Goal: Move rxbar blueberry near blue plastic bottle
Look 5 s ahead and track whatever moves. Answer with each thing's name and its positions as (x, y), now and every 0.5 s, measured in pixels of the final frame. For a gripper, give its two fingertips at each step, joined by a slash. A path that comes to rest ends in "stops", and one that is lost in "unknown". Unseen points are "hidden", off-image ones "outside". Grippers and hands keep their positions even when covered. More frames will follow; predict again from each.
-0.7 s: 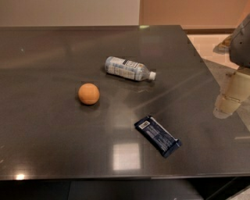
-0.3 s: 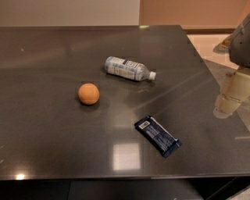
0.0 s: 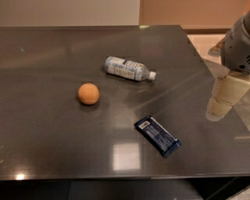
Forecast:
dark blue snack bar: (158, 136) (158, 136) (158, 136) (158, 136) (158, 136) (158, 137) (158, 138) (160, 133) (159, 118) (158, 104) (158, 98)
robot gripper: (212, 118)/(209, 53) (192, 133)/(196, 69) (174, 148)/(182, 86) (157, 162)/(168, 103) (150, 165)/(165, 110) (151, 159)/(165, 117) (157, 146)/(163, 132) (159, 138)/(164, 125) (158, 122)/(163, 110) (157, 107)/(162, 96) (157, 101)/(161, 91)

